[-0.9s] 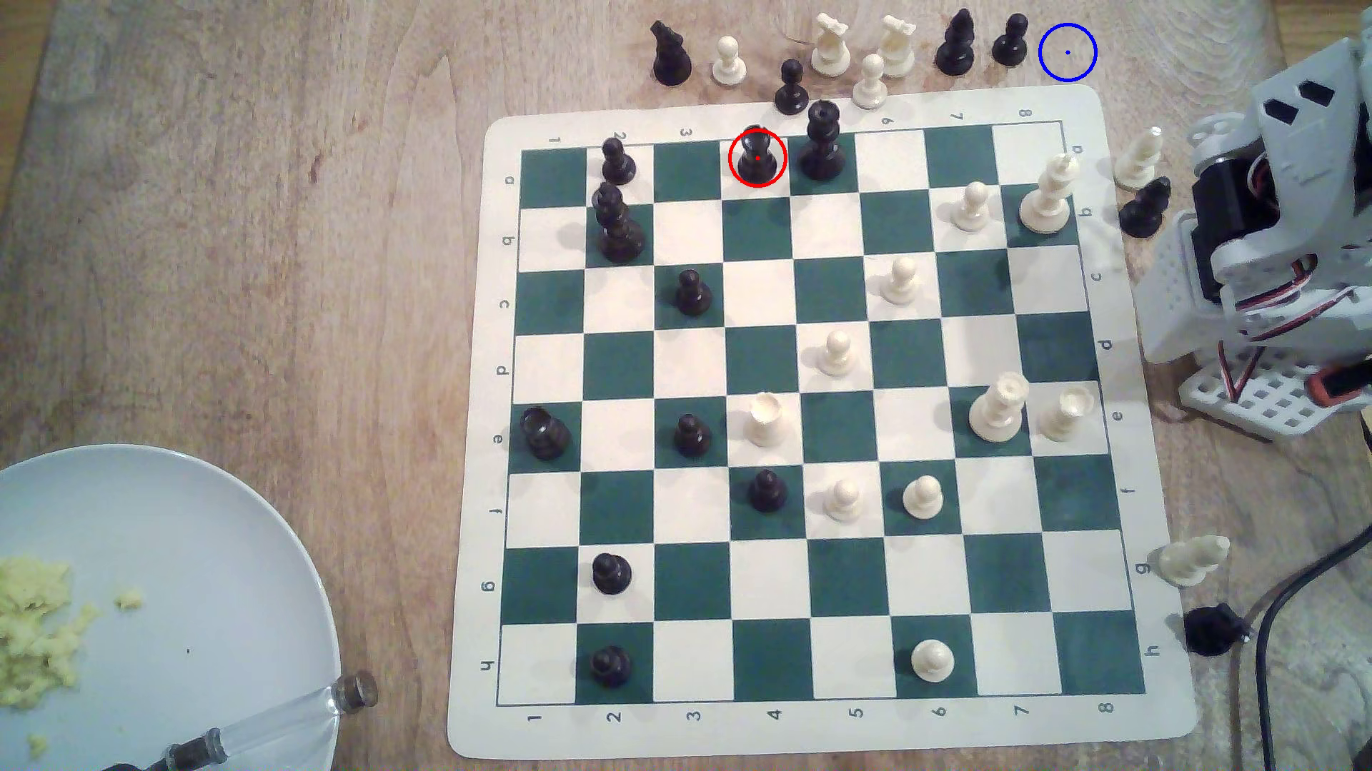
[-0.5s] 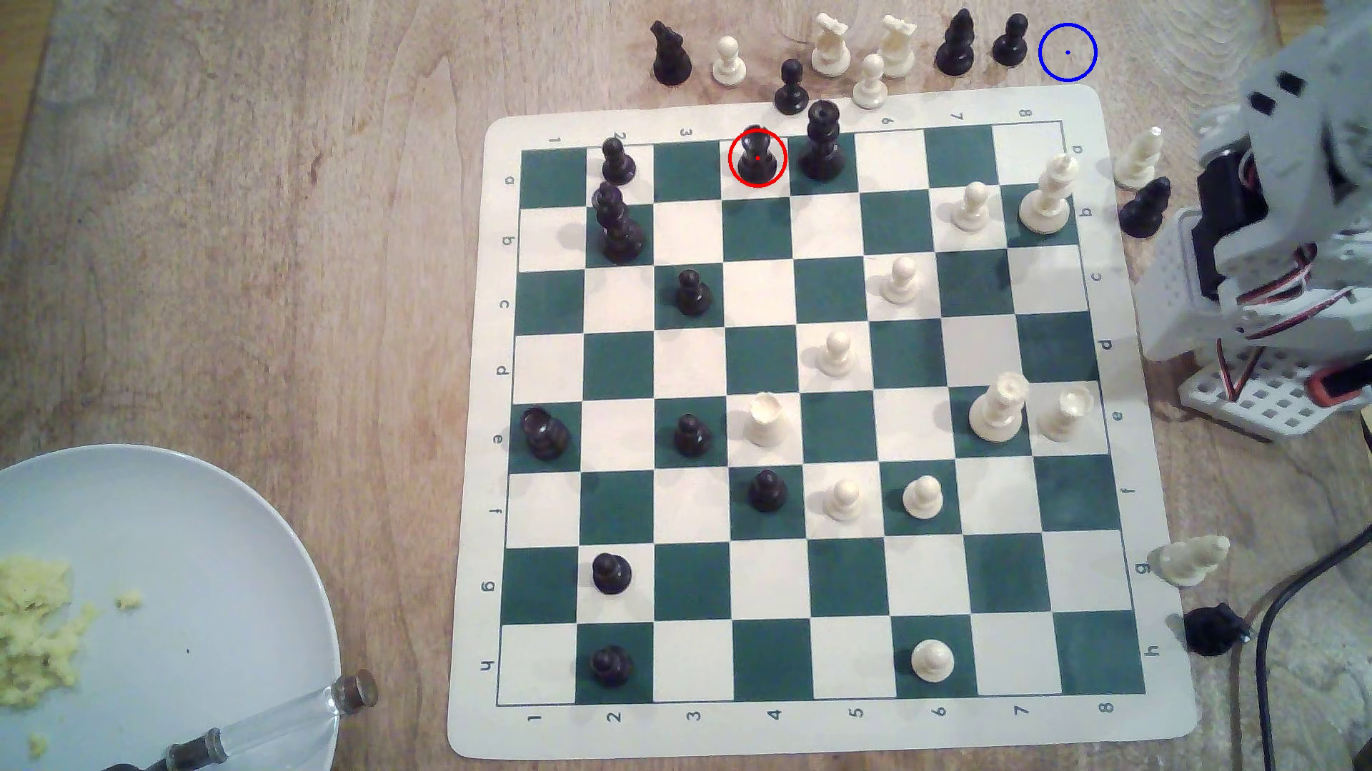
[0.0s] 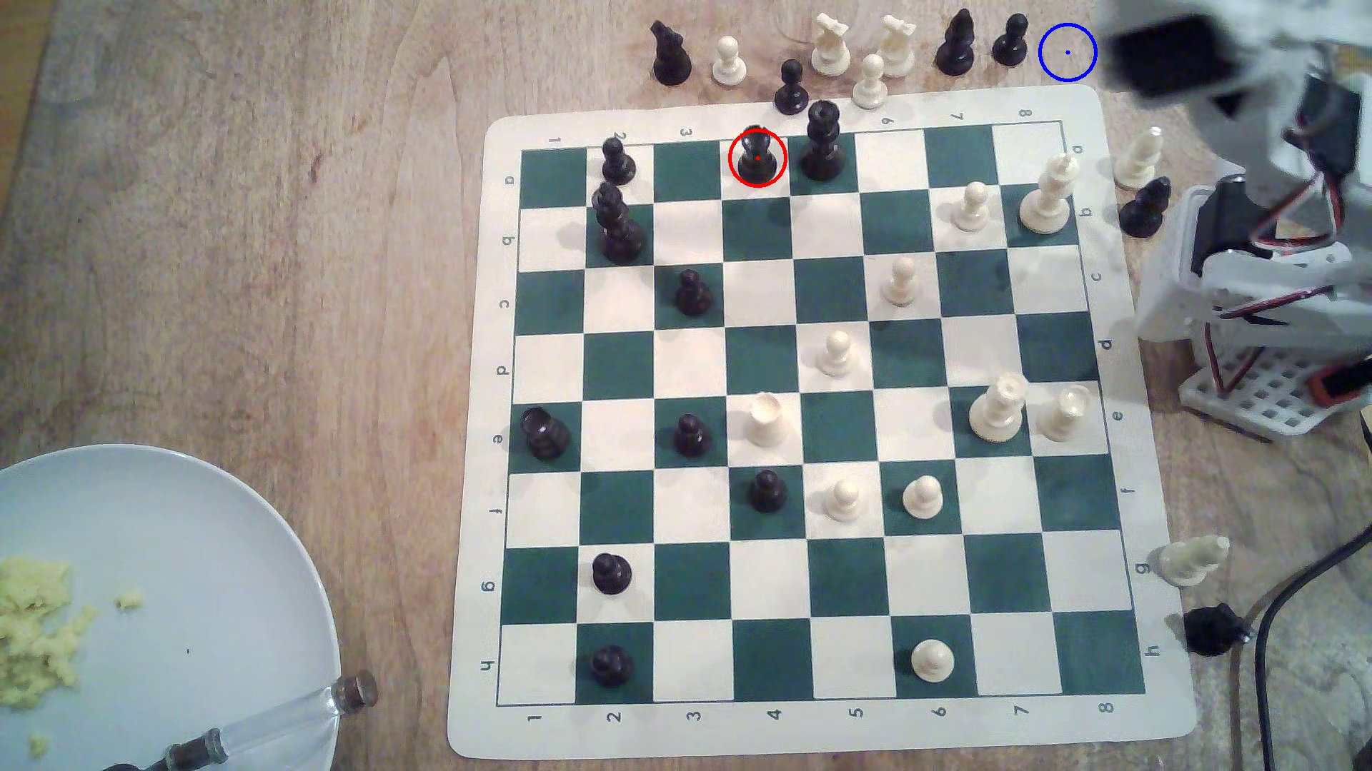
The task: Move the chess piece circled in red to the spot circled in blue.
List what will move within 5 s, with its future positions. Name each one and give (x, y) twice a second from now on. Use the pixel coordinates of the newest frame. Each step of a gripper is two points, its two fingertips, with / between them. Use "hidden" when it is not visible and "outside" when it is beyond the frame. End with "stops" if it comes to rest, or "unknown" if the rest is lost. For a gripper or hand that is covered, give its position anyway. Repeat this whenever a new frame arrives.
gripper: outside (802, 28)/(802, 28) (824, 71)/(824, 70) (784, 98)/(791, 85) (750, 116)/(761, 94) (738, 136)/(752, 108) (750, 160)/(765, 129) (747, 175)/(762, 145) (739, 174)/(753, 146) (743, 177)/(750, 163) (736, 168)/(743, 155)

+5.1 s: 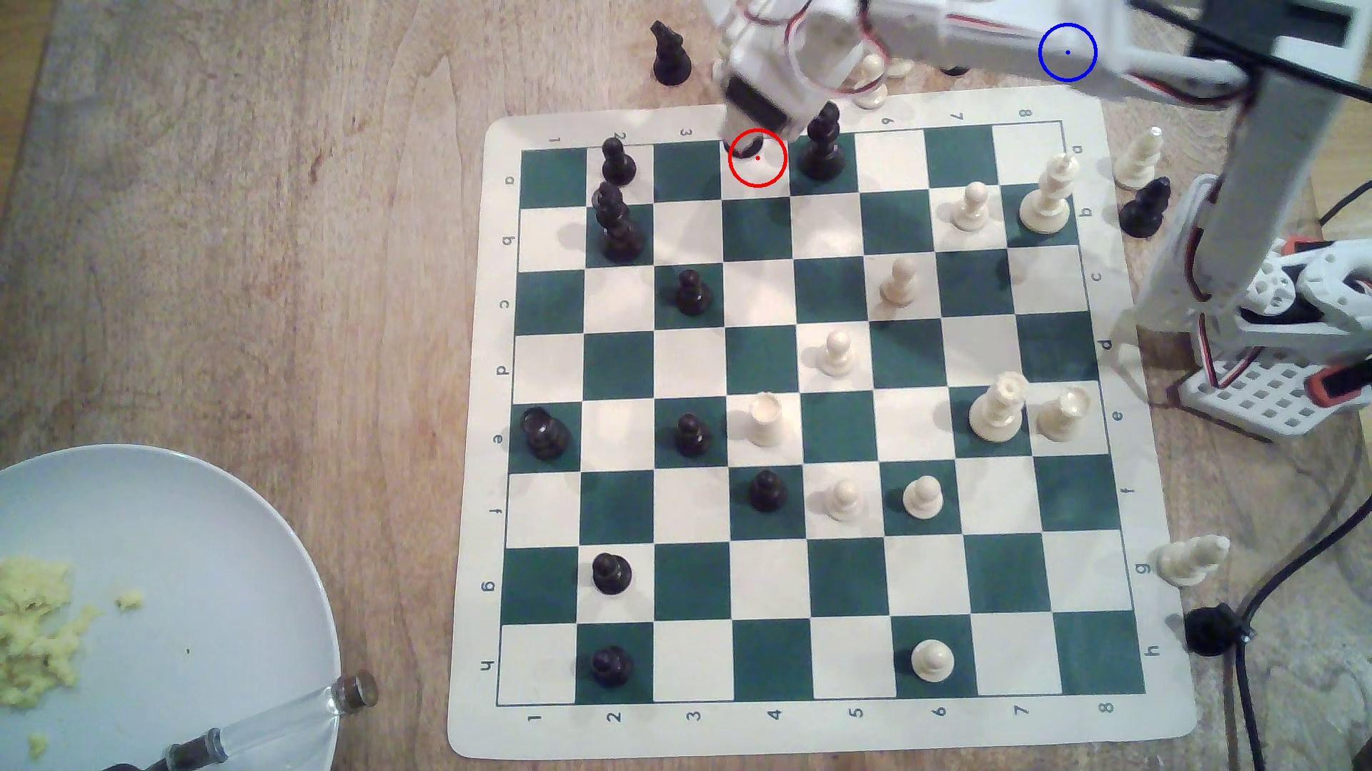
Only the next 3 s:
black rook: (746, 131) (812, 56) (1003, 0) (1080, 29) (1083, 39) (1068, 44) (1059, 47)
gripper: (732, 157)/(739, 143) (812, 73)/(820, 58) outside (1075, 27)/(1090, 19) (1049, 14)/(1064, 7) (1032, 34)/(1046, 27) (1034, 35)/(1048, 28)

